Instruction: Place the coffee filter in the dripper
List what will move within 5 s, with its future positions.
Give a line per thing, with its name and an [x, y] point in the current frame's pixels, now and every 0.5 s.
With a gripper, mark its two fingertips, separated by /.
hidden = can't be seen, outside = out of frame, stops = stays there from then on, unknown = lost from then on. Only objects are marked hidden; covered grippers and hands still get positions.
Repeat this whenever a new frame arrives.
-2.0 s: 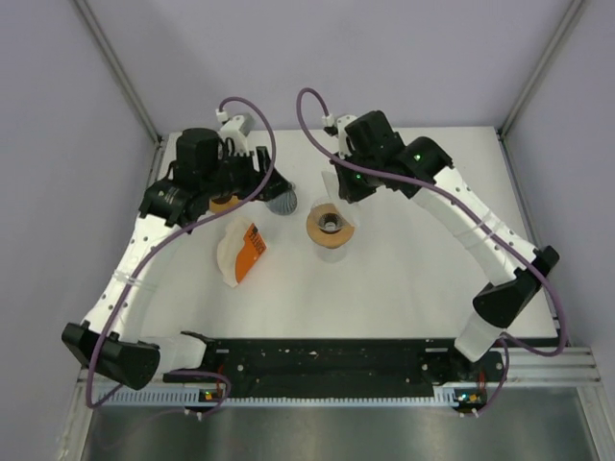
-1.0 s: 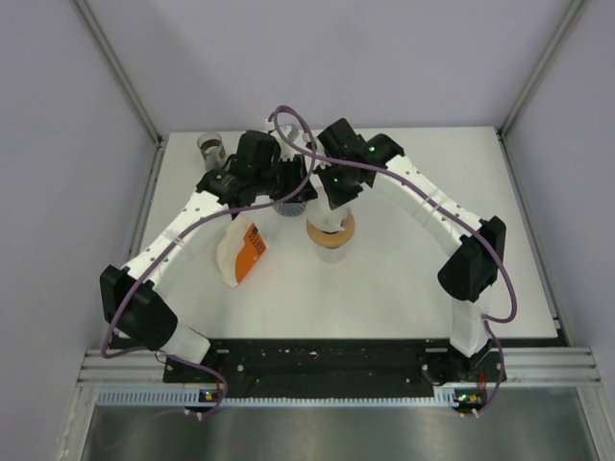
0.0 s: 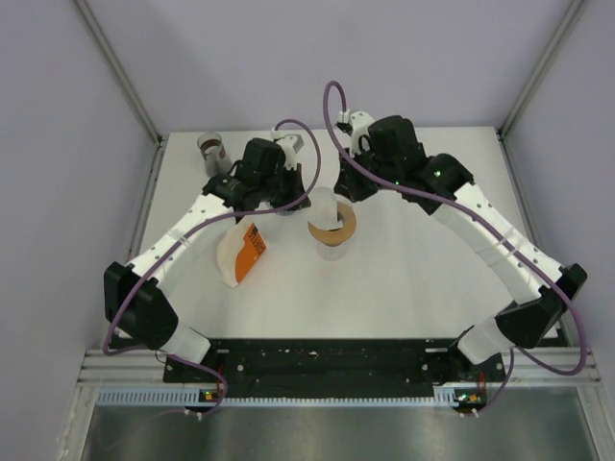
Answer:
robot's left gripper: [310, 203]/[310, 203] [311, 204]/[311, 204] [298, 190]/[312, 191] [294, 205]/[308, 202] [302, 212]/[312, 209] [310, 209]/[310, 209] [309, 208]/[309, 208] [304, 208]/[312, 206] [296, 195]/[313, 194] [208, 169]/[226, 160] [191, 191]/[209, 182]
robot's right gripper: [335, 189]/[335, 189] [328, 208]/[328, 208] [326, 213]/[326, 213] [329, 226]/[329, 226] [328, 226]/[329, 226] [326, 224]/[326, 223] [323, 202]/[323, 202] [333, 196]/[340, 193] [324, 202]/[331, 197] [282, 258]/[283, 257] [301, 258]/[301, 258]

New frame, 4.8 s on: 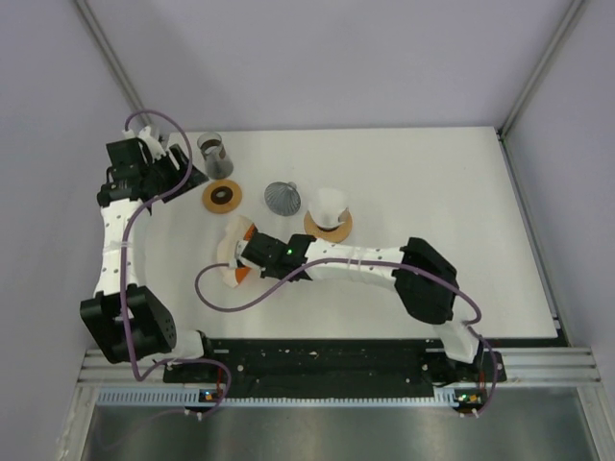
white paper coffee filter: [328, 207] [332, 206] [370, 195] [386, 194] [394, 194] [394, 194] [394, 194] hidden hidden hidden hidden
clear dripper with wooden collar on glass: [328, 229] [332, 227] [369, 214] [383, 216] [390, 217] stops
grey glass carafe: [215, 156] [215, 156] [215, 156] [215, 156] [222, 156] [242, 159] [261, 161] [293, 219] [308, 251] [310, 247] [311, 243]
robot's left gripper: [190, 187]/[207, 178] [191, 192]/[209, 183] [182, 184]/[204, 176] [183, 150]/[205, 142] [188, 152]/[204, 146] [198, 150]/[198, 150] [209, 131]/[209, 131] [292, 211]/[292, 211] [302, 237]/[302, 237] [308, 223]/[308, 223] [301, 211]/[317, 225]
robot's right gripper: [294, 262]/[294, 261] [314, 249]/[314, 249] [347, 232]/[347, 231] [358, 223]/[359, 223] [339, 228]/[345, 219] [334, 218]/[346, 207] [330, 215]/[352, 200] [361, 204]/[391, 193] [365, 207]/[395, 195] [360, 212]/[389, 199] [360, 214]/[389, 201]

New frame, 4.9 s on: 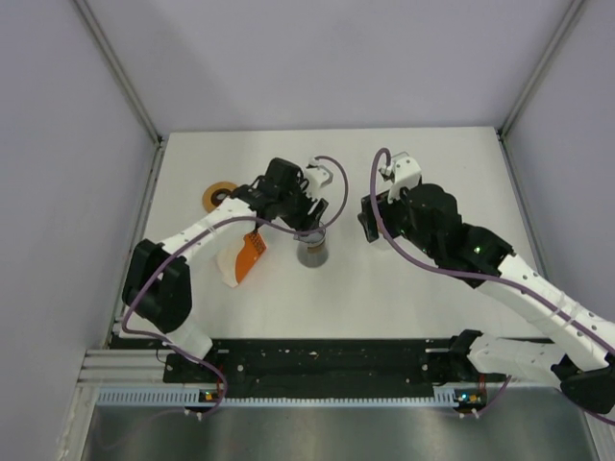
wooden ring holder: [222, 198] [222, 198] [222, 198] [222, 197] [221, 196] [219, 184] [225, 177] [234, 181] [234, 181] [247, 189] [271, 190]
robot's left gripper: [301, 213]/[317, 227] [231, 163]/[253, 170] [201, 193]/[216, 194] [205, 188]/[218, 189] [212, 194]/[216, 195] [211, 193]/[211, 193] [219, 177]/[219, 177] [223, 180]/[223, 180] [227, 181]/[227, 181] [226, 182]/[228, 182] [229, 162]/[252, 160]
robot's right gripper: [360, 214]/[389, 201] [359, 218]/[388, 203] [359, 220]/[387, 205] [359, 222]/[387, 207] [355, 226]/[383, 210] [347, 223]/[375, 206] [280, 196]/[309, 178] [240, 185]/[258, 180] [231, 186]/[249, 180] [244, 183]/[246, 182] [283, 208]/[284, 206]

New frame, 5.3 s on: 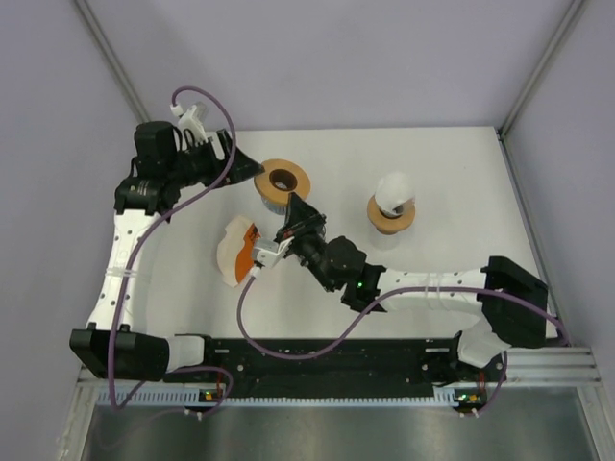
wooden ring holder: [283, 181] [289, 180] [285, 190] [288, 195] [291, 197] [292, 198] [302, 211] [310, 228] stops
robot's left gripper: [244, 173]/[263, 168] [272, 178]/[273, 177] [272, 184]/[273, 183] [274, 188]/[276, 187] [278, 189]/[279, 188] [277, 189]/[279, 188] [247, 175]/[267, 173] [232, 175]/[255, 174] [241, 173]/[258, 171] [252, 173]/[268, 187] [266, 178]/[277, 194]
robot's right gripper: [290, 195]/[290, 194] [293, 197]/[293, 196] [271, 235]/[291, 197] [298, 186]/[329, 165] [293, 197]/[314, 183] [304, 189]/[308, 187] [317, 210]/[325, 203] [319, 222]/[327, 215] [311, 222]/[330, 203] [337, 206]/[363, 184] [353, 216]/[380, 193]

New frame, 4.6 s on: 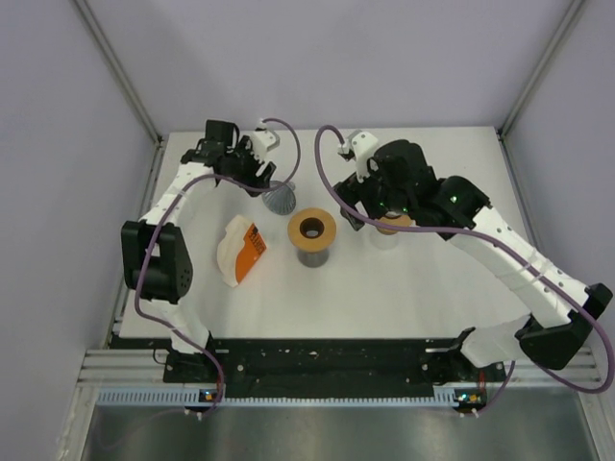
grey ribbed glass dripper cone: [279, 197] [283, 193] [274, 176] [264, 162] [272, 169] [286, 185] [301, 207] [306, 214] [307, 217] [304, 216] [302, 216]
robot's left gripper: [254, 172]/[269, 188] [270, 180]/[278, 190] [263, 178]/[263, 178] [259, 174]/[259, 174] [262, 182]/[262, 182] [254, 183]/[271, 176] [260, 192]/[277, 187] [280, 200]/[294, 197] [295, 212]/[296, 212] [300, 215]/[300, 215] [283, 199]/[288, 200]
robot's right gripper: [343, 210]/[369, 188] [355, 215]/[383, 192] [352, 215]/[380, 194] [306, 179]/[333, 166] [287, 170]/[302, 163] [304, 170]/[305, 170] [313, 205]/[314, 204] [318, 211]/[319, 211] [314, 214]/[315, 214] stops

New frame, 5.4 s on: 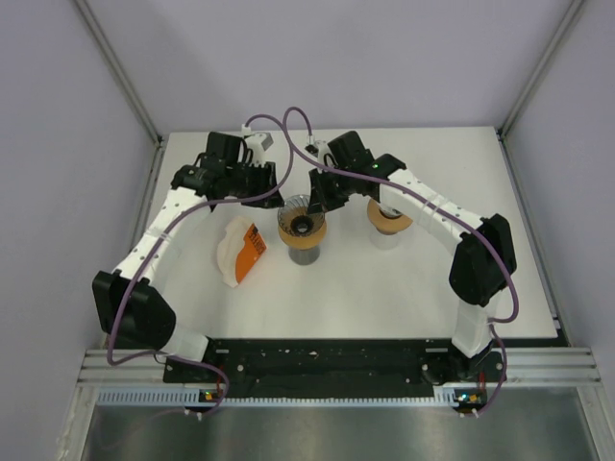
robot's left gripper: [273, 202]/[283, 203] [287, 204]/[287, 204] [288, 204]/[288, 204] [288, 203]/[288, 203] [279, 211]/[289, 214] [248, 186]/[263, 189] [224, 231]/[232, 235] [229, 232]/[234, 234] [222, 224]/[230, 227] [232, 231]/[237, 234] [235, 243]/[235, 243]
robot's right gripper: [311, 213]/[312, 212] [312, 212]/[313, 212] [312, 212]/[313, 212] [312, 213]/[318, 211] [309, 215]/[321, 211] [308, 204]/[321, 198] [315, 196]/[329, 189] stops

